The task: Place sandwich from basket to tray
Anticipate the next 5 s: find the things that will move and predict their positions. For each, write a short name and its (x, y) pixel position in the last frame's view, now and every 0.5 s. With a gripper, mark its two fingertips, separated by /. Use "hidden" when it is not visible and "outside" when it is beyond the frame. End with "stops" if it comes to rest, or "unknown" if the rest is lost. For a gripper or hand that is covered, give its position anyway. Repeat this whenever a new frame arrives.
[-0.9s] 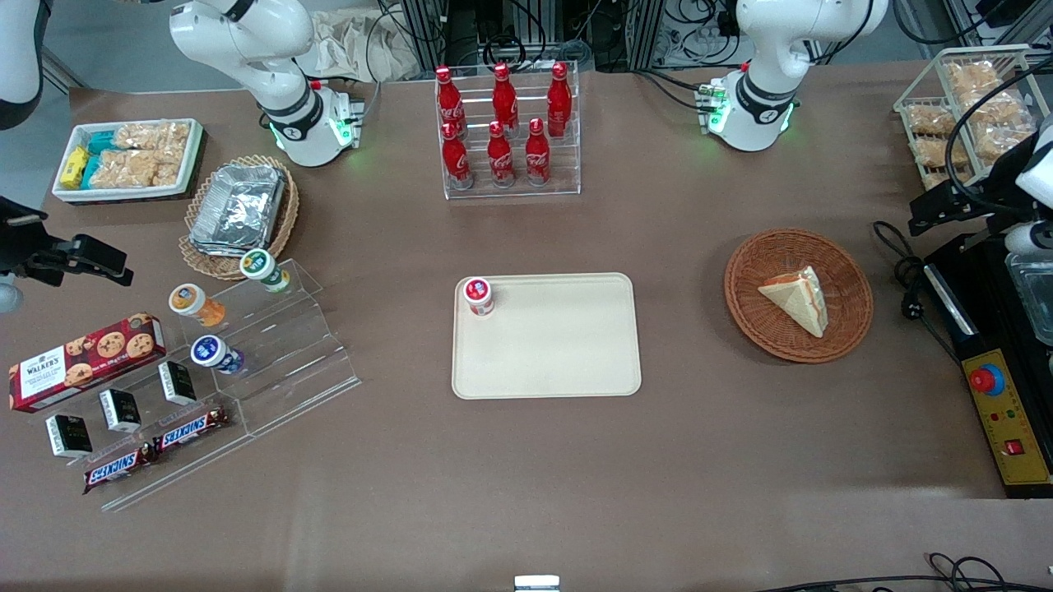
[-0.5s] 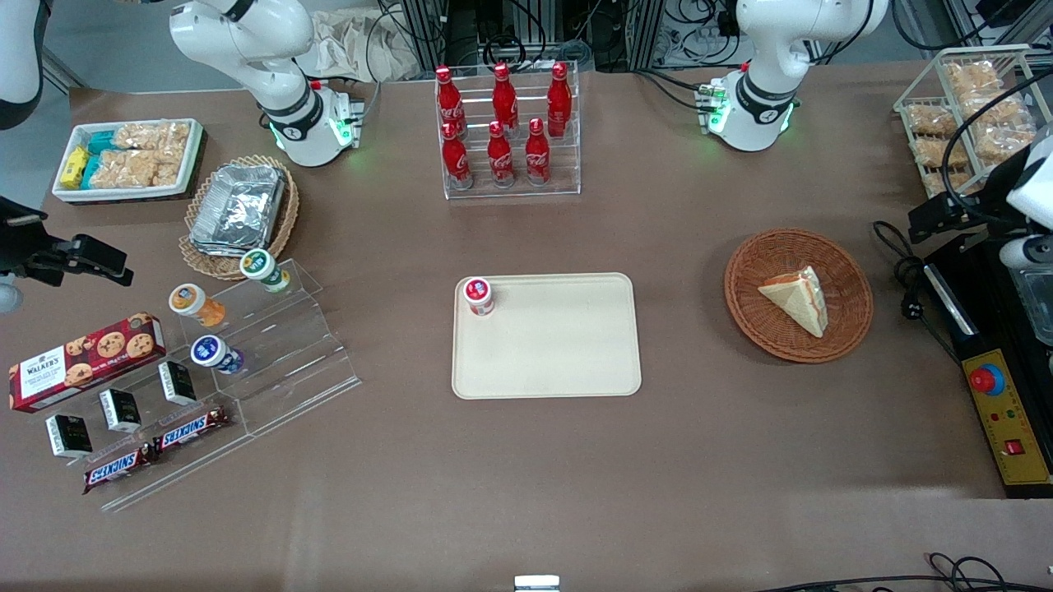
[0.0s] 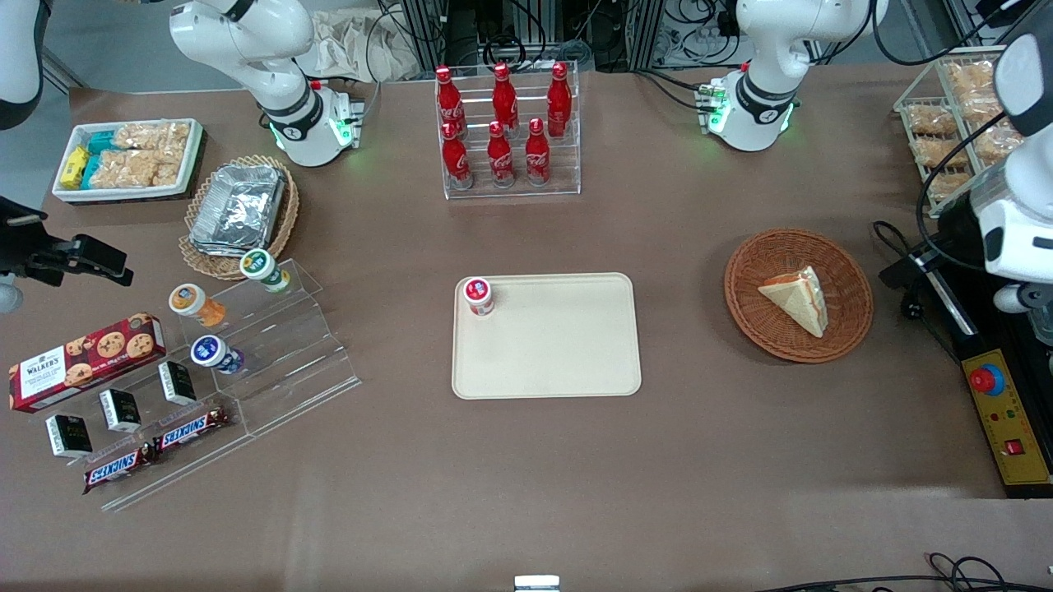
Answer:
triangular sandwich: (798, 299) (798, 299) (798, 299) (798, 299) (798, 299) (798, 301) (795, 302) (797, 303) (804, 297) (812, 292) (759, 290)
gripper: (887, 283)/(936, 250) (835, 293)/(867, 258) (811, 304)/(836, 268) (796, 308)/(819, 274) (796, 308)/(816, 275) (799, 306)/(811, 284) (809, 311)/(811, 307) (812, 311)/(813, 309) (823, 306)/(824, 304) (841, 301)/(843, 299) (781, 296)/(783, 294)

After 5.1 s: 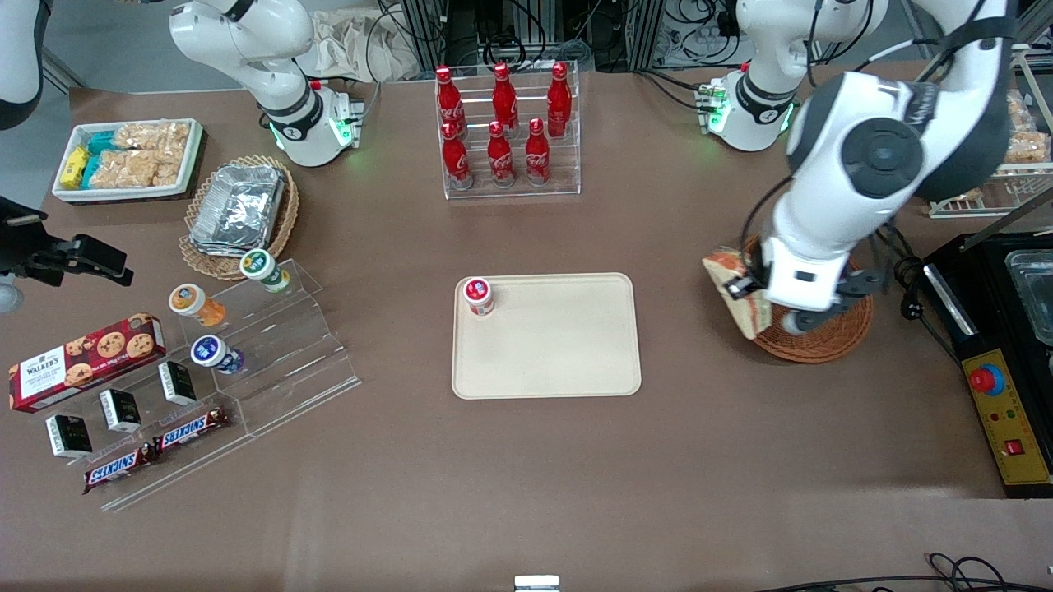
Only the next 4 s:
triangular sandwich: (737, 289) (671, 303) (634, 328) (615, 342) (607, 347) stops
gripper: (750, 293)/(752, 291) (663, 300)/(665, 299) (621, 319)/(623, 319) (607, 334)/(610, 334) (601, 340)/(604, 340) (587, 345)/(619, 344) (621, 336)/(674, 325) (741, 282)/(803, 267) (844, 249)/(913, 246)

